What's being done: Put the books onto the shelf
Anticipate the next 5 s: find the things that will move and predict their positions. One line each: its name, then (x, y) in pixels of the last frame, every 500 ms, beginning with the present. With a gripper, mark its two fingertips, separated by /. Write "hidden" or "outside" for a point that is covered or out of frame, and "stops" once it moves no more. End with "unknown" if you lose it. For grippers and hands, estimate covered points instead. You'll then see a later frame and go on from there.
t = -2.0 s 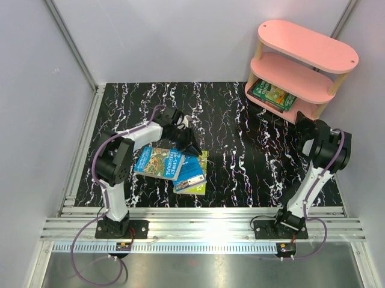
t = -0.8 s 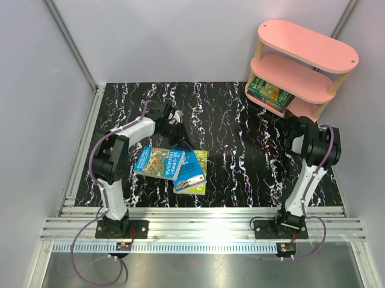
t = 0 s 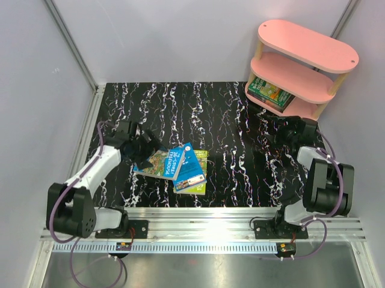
light blue 26-Storey Treehouse book: (159, 163) (158, 163) (156, 152) (162, 138) (176, 128) (196, 126) (197, 128) (196, 131) (198, 125) (202, 128) (204, 132)
robot's left gripper: (153, 164)/(167, 151) (154, 183)/(164, 166) (158, 166)/(161, 156) (160, 146)/(161, 146) (169, 137)/(170, 136) (187, 135)/(188, 134) (188, 137)/(189, 136) (187, 138)/(188, 137) (188, 131)/(189, 130) (191, 135)/(192, 134) (199, 139)/(200, 138)
robot's right gripper: (269, 117)/(266, 134) (254, 118)/(254, 135) (252, 122)/(254, 139) (251, 122)/(254, 138) (209, 98)/(214, 112) (199, 111)/(204, 124) (207, 106)/(209, 121) (216, 95)/(210, 111) (209, 101)/(212, 115) (210, 109)/(217, 120) (209, 120)/(211, 122)

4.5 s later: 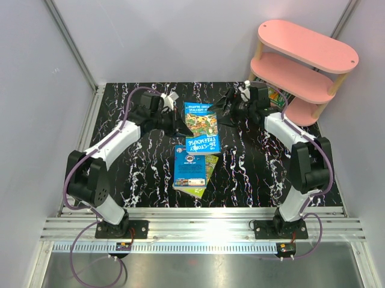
light blue 26-Storey Treehouse book: (202, 128) (204, 133) (207, 137) (209, 141) (216, 139) (238, 126) (265, 109) (269, 107) (274, 104) (283, 101) (287, 102)
robot's left gripper: (192, 135)/(193, 134) (199, 139)/(200, 139) (197, 144)/(199, 144) (198, 139)/(199, 139) (200, 137)/(202, 137) (165, 133)/(178, 129) (159, 137)/(174, 132) (159, 139)/(173, 134) (159, 141)/(173, 136) (157, 144)/(172, 139) (156, 141)/(171, 137)
robot's right gripper: (208, 110)/(216, 121) (209, 120)/(211, 123) (215, 131)/(217, 133) (218, 137)/(221, 139) (220, 142)/(223, 144) (250, 123)/(251, 126) (272, 111)/(271, 115) (275, 113)/(273, 117) (277, 110)/(275, 113) (289, 106)/(287, 109) (291, 108)/(288, 111)

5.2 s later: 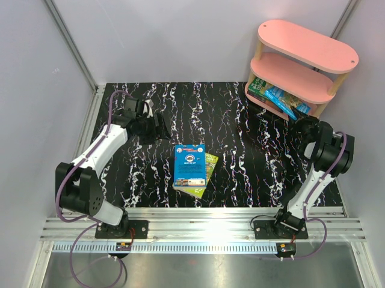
light blue 26-Storey Treehouse book: (288, 102) (283, 91) (277, 87) (271, 85) (269, 88) stops
robot's left gripper: (155, 142)/(170, 138) (156, 142)/(171, 138) (157, 143)/(171, 138) (155, 141)/(170, 136) (154, 141)/(169, 136) (153, 143)/(168, 138) (154, 143)/(169, 137) (154, 143)/(170, 137) (156, 147)/(171, 141) (158, 148)/(173, 142) (160, 150)/(176, 144)
robot's right gripper: (291, 107)/(289, 110) (291, 94)/(289, 98) (290, 88)/(289, 92) (276, 86)/(275, 90) (275, 86)/(273, 96) (270, 90)/(268, 104) (268, 98)/(268, 100) (270, 104)/(270, 104) (275, 106)/(275, 106) (279, 102)/(279, 102) (272, 109)/(272, 109)

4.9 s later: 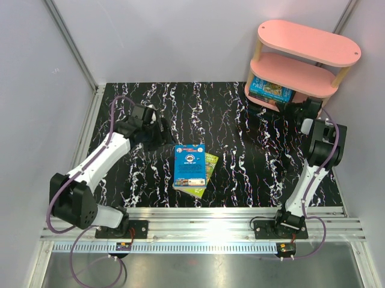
blue book with yellow spine: (190, 166) (192, 167) (194, 164) (199, 151) (204, 141) (213, 128) (234, 105) (254, 83) (267, 70) (274, 65) (276, 65)
robot's left gripper: (159, 149)/(175, 143) (173, 162)/(187, 156) (188, 157)/(189, 157) (192, 144)/(194, 143) (198, 132)/(199, 131) (201, 123)/(202, 122) (201, 111)/(209, 104) (197, 124)/(208, 116) (193, 131)/(204, 124) (198, 119)/(209, 111) (194, 129)/(206, 122)
robot's right gripper: (276, 104)/(276, 104) (248, 110)/(248, 121) (246, 115)/(247, 127) (215, 123)/(221, 136) (216, 129)/(224, 141) (217, 131)/(218, 133) (218, 113)/(219, 115) (273, 80)/(272, 82) (283, 73)/(282, 76) (290, 62)/(286, 71) (291, 54)/(285, 69)

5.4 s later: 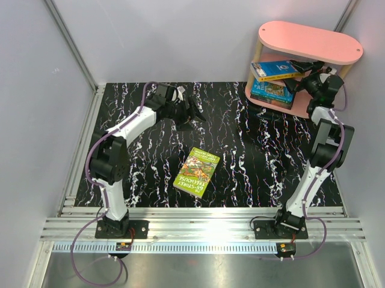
blue book with yellow spine: (277, 70) (282, 75) (288, 76) (287, 69) (280, 67) (278, 70) (277, 71) (278, 71) stops
robot's left gripper: (194, 128)/(205, 121) (194, 127)/(206, 120) (194, 129)/(205, 122) (193, 129)/(205, 122) (187, 129)/(198, 122) (187, 128)/(198, 120) (187, 128)/(198, 121) (187, 129)/(198, 121) (176, 153)/(189, 148) (179, 168)/(192, 164) (186, 170)/(196, 168)
robot's right gripper: (290, 63)/(283, 78) (285, 78)/(284, 81) (297, 85)/(296, 89) (285, 74)/(284, 77) (285, 59)/(279, 76) (277, 69)/(270, 86) (284, 69)/(277, 83) (288, 67)/(278, 83) (257, 116)/(263, 133) (217, 162)/(230, 174) (204, 161)/(215, 174)

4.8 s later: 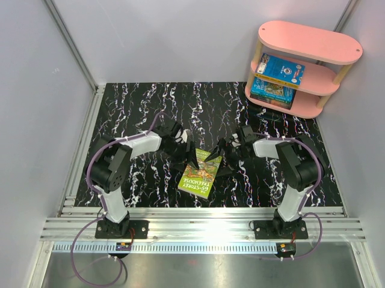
lime green 65-Storey Treehouse book: (200, 173) (200, 169) (200, 169) (203, 162) (203, 153) (204, 152) (208, 152) (229, 133) (258, 98) (281, 73) (293, 66)
robot's left gripper: (186, 171)/(198, 168) (193, 163)/(199, 162) (197, 163)/(200, 162) (199, 155)/(201, 153) (199, 147)/(199, 144) (199, 147)/(199, 145) (196, 155)/(201, 151) (180, 155)/(191, 149) (176, 157)/(186, 152) (175, 155)/(186, 150) (172, 154)/(183, 149)
robot's right gripper: (206, 162)/(217, 175) (204, 161)/(214, 174) (205, 162)/(215, 175) (206, 162)/(217, 175) (206, 156)/(217, 167) (209, 157)/(210, 159) (210, 155)/(213, 158) (229, 138)/(231, 141) (247, 107)/(247, 111) (287, 74)/(285, 78) (297, 69)/(295, 74)

